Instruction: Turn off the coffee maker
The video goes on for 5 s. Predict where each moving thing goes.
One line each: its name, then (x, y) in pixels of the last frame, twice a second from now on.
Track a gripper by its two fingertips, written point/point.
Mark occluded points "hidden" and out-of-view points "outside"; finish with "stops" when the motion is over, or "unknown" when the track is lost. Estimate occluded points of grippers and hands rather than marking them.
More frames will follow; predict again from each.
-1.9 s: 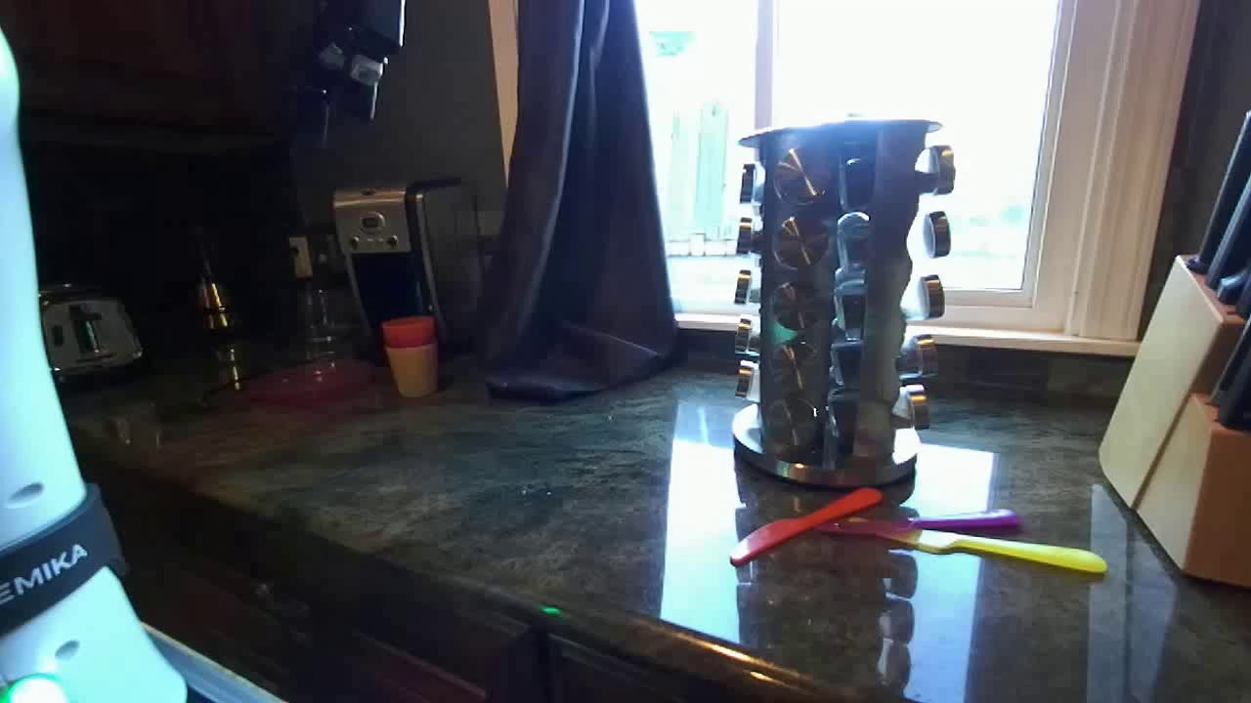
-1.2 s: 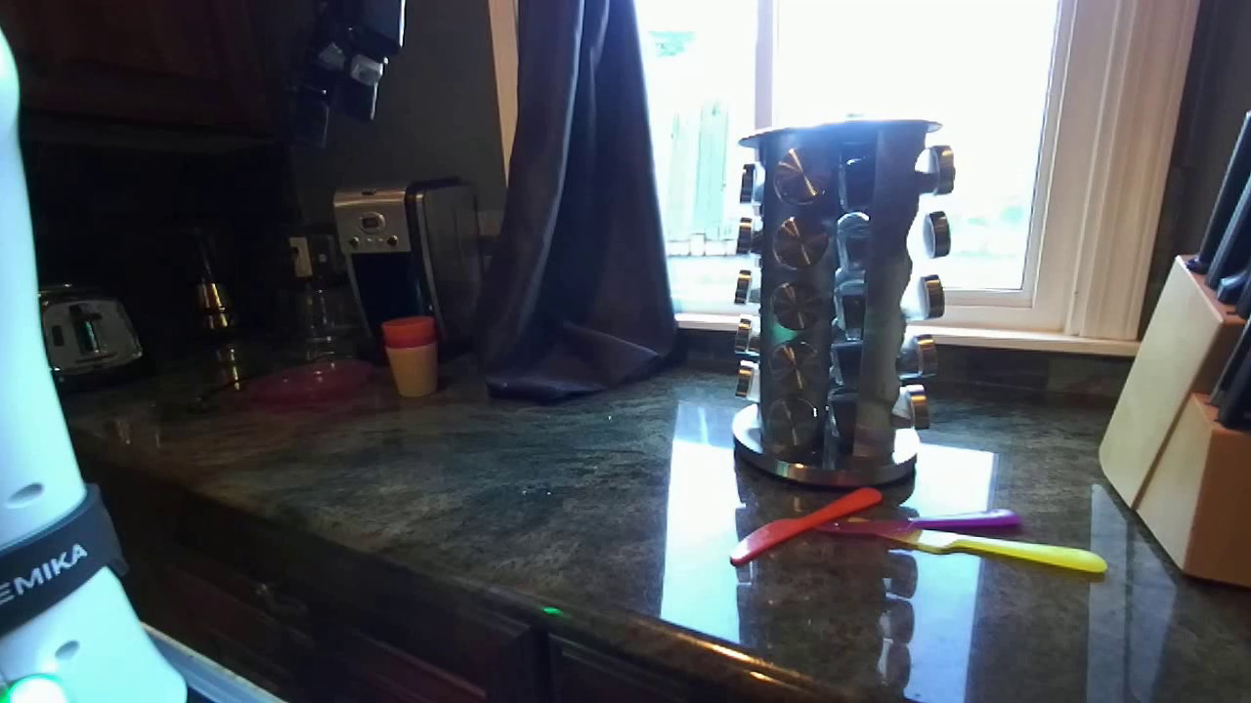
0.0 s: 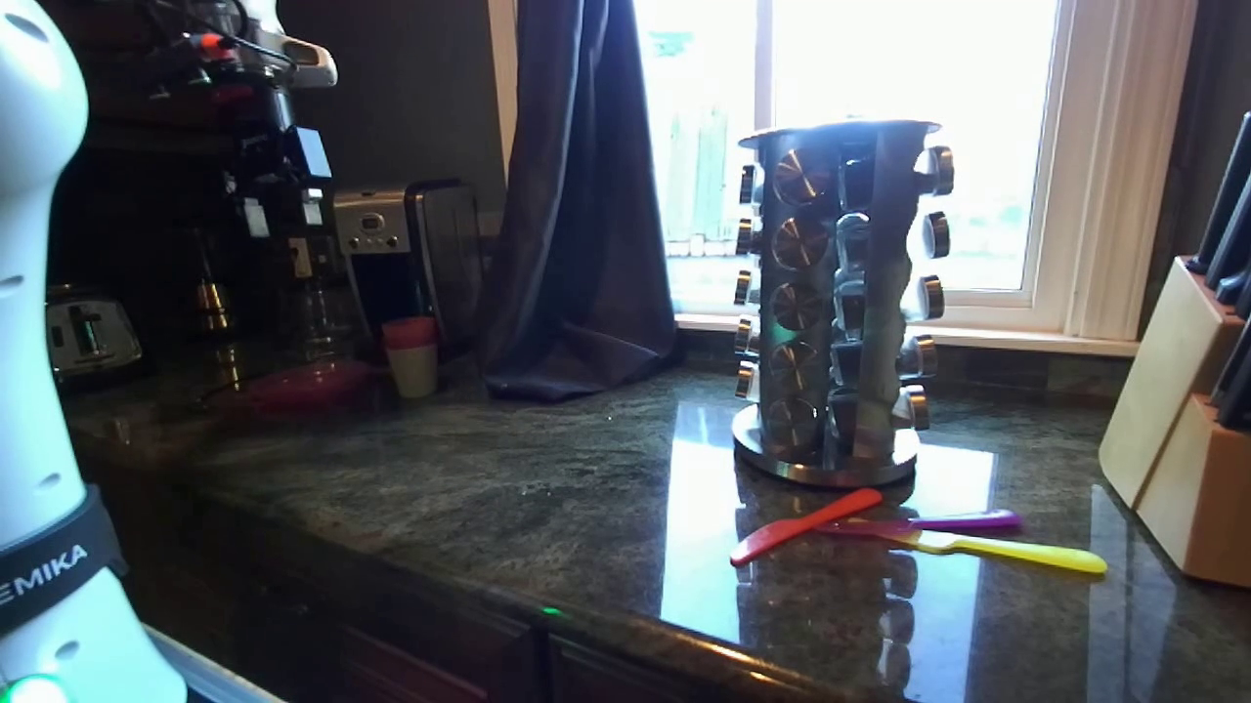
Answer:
black robot gripper: (258, 232)/(317, 221) (282, 241)/(333, 231) (287, 256)/(336, 246) (291, 256)/(339, 245) (297, 250)/(341, 240) (308, 246)/(350, 235) (325, 249)/(364, 236) (347, 247)/(377, 233) (359, 246)/(384, 231) stops

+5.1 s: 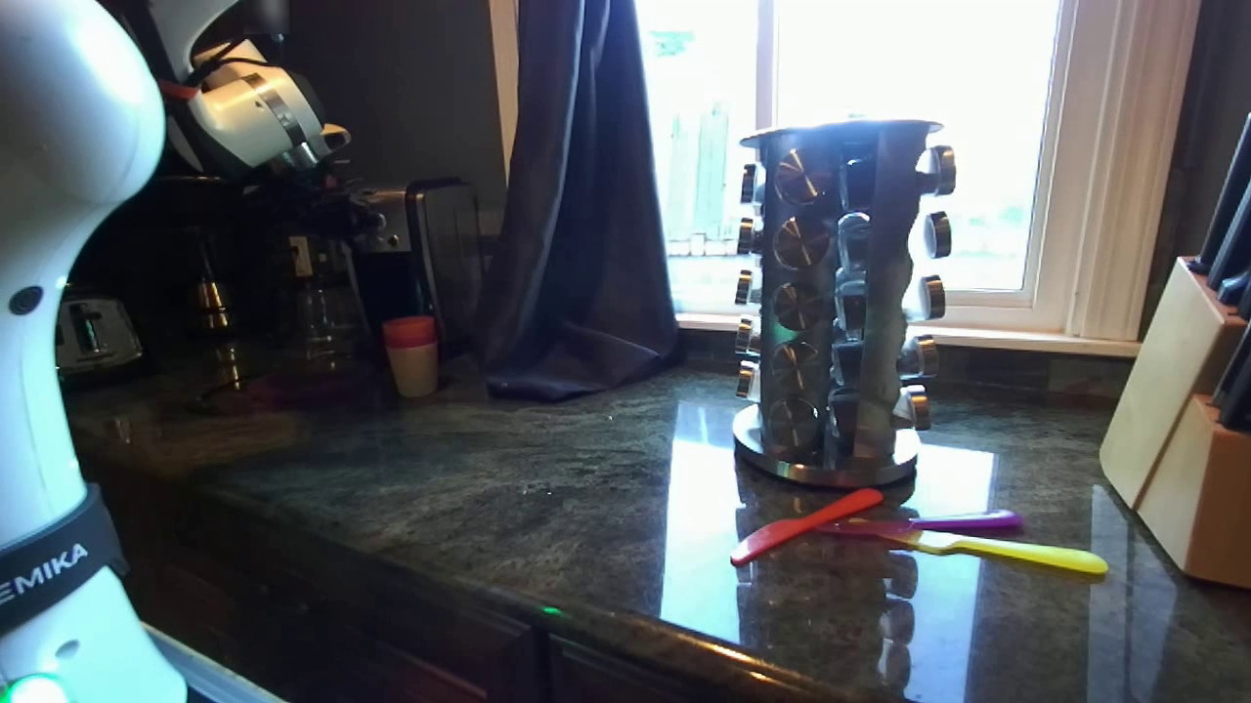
black robot gripper: (362, 246)/(383, 230) (362, 245)/(383, 229) (362, 243)/(383, 227) (362, 243)/(384, 227) (364, 244)/(385, 228) (365, 244)/(385, 228) (356, 243)/(379, 228) (332, 242)/(365, 228) (309, 240)/(350, 228) (281, 208)/(332, 196) (263, 179)/(327, 167)

